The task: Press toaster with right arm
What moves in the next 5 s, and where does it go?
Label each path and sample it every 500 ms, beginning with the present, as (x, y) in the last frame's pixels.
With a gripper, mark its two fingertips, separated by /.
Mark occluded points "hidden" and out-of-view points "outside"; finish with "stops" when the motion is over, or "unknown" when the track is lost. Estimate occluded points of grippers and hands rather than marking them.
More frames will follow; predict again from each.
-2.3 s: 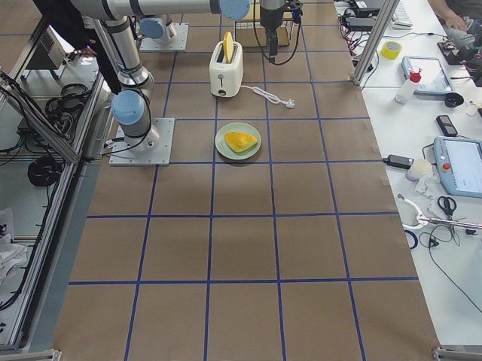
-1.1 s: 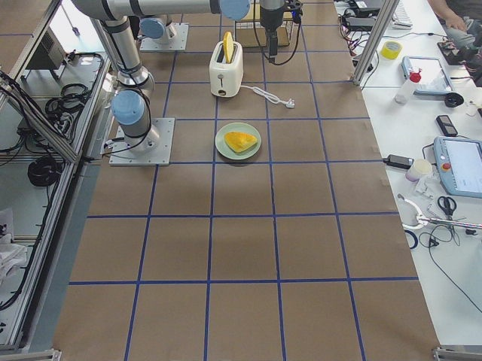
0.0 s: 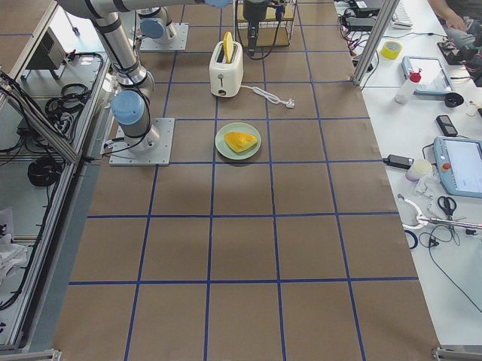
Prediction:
robot gripper: (250, 56)/(252, 56) (233, 59)/(235, 59) (226, 64)/(229, 64) (226, 69)/(228, 69) (225, 73)/(227, 73) (223, 75)/(226, 75) (222, 77)/(224, 77) (220, 78)/(222, 78) (217, 80)/(219, 80) (218, 82)/(220, 82) (218, 85)/(221, 85)

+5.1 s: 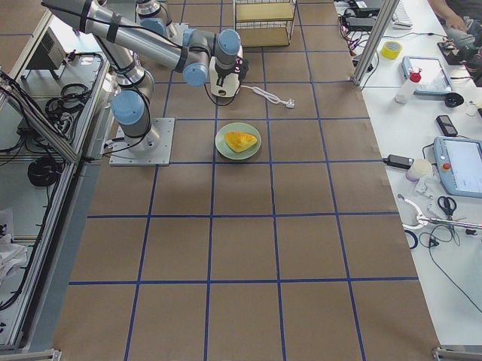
robot gripper: (218, 85)/(221, 85) (220, 88)/(222, 88) (222, 90)/(224, 90) (224, 92)/(226, 92) (226, 93)/(228, 93) (232, 90)/(234, 90) (243, 80)/(246, 80) (257, 69)/(259, 69) (265, 64)/(267, 64) (272, 61)/(274, 61) (278, 58)/(281, 58)

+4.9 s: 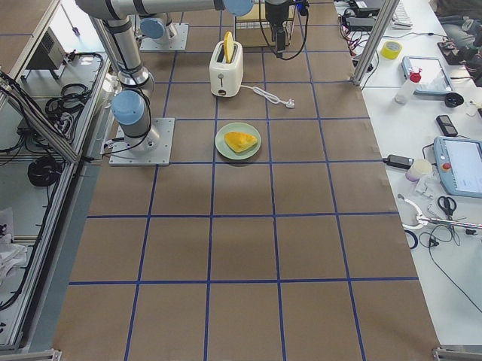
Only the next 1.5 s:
robot gripper: (279, 58)/(281, 58) (276, 61)/(278, 61) (273, 63)/(275, 63) (270, 65)/(273, 65)

